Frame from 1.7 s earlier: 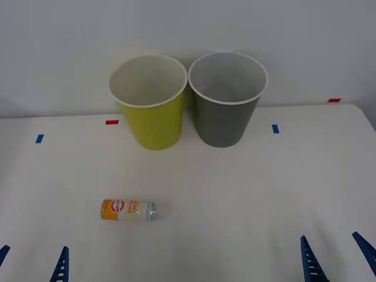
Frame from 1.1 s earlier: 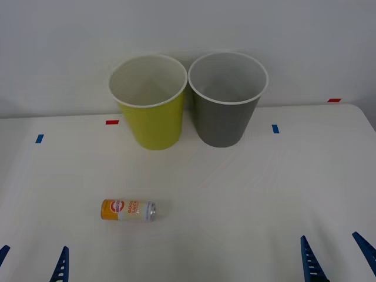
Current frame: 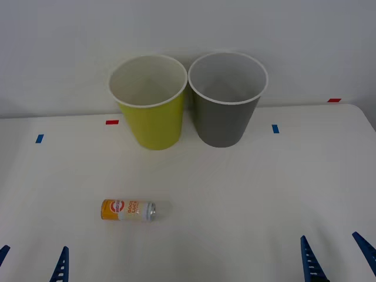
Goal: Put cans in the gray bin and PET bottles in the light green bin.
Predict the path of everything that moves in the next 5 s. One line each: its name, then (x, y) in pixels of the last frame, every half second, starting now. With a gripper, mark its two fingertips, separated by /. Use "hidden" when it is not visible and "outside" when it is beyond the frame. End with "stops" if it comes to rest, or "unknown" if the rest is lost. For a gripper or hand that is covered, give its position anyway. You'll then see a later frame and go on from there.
left gripper: (8, 246)/(66, 247) (20, 238)/(74, 247) (32, 231)/(82, 247) (49, 220)/(92, 244) (75, 204)/(109, 237) (96, 189)/(121, 229) (100, 185)/(121, 228) (109, 187)/(122, 232) (123, 188)/(127, 236) (137, 187)/(134, 234) (142, 188)/(139, 233)

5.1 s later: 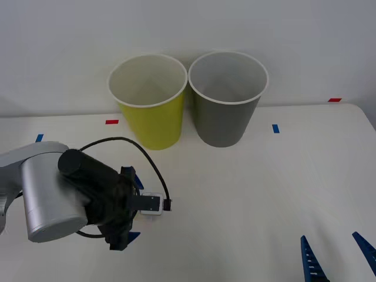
orange and white drink can: (128, 210) (128, 210) (128, 210) (128, 210) (128, 210) (128, 210) (128, 210) (129, 210) (131, 210) (136, 202) (139, 193)
left gripper: (143, 189)/(140, 233) (143, 190)/(140, 234) (142, 192)/(139, 236) (141, 193)/(139, 238) (141, 192)/(141, 236) (141, 195)/(141, 231) (141, 199)/(140, 224) (142, 200)/(142, 222) (145, 199)/(146, 221) (149, 189)/(153, 210) (149, 177)/(157, 197)

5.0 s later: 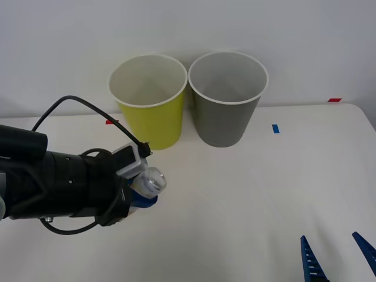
orange and white drink can: (139, 193) (126, 160) (122, 115) (108, 37) (98, 21) (137, 8) (193, 2) (233, 3) (240, 9) (244, 15) (246, 21)
left gripper: (149, 177)/(157, 197) (138, 137)/(149, 158) (132, 90)/(147, 110) (118, 7)/(135, 19) (106, 0)/(123, 0) (144, 0)/(161, 0) (199, 0)/(217, 0) (237, 0)/(254, 0) (241, 0)/(260, 0) (243, 0)/(264, 3) (244, 2)/(266, 9)

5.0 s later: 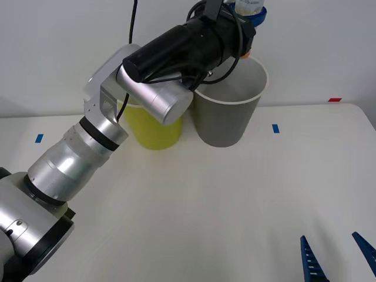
orange and white drink can: (246, 21) (245, 26) (243, 51) hidden hidden hidden hidden hidden hidden hidden hidden
left gripper: (244, 2)/(266, 9) (243, 7)/(265, 14) (243, 7)/(270, 16) (238, 4)/(277, 18) (231, 1)/(282, 16) (229, 0)/(281, 7) (180, 0)/(232, 5) (125, 10)/(176, 24) (63, 41)/(117, 54) (18, 84)/(74, 91) (7, 122)/(62, 123)

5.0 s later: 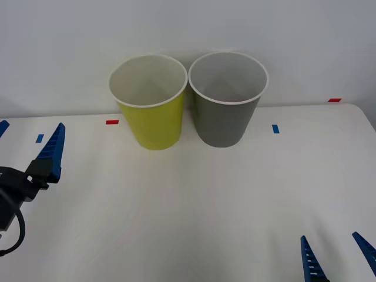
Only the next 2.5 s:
left gripper: (7, 122)/(62, 123) (15, 162)/(69, 166) (9, 202)/(63, 202) (1, 241)/(56, 237) (0, 259)/(51, 256) (0, 259)/(51, 256)

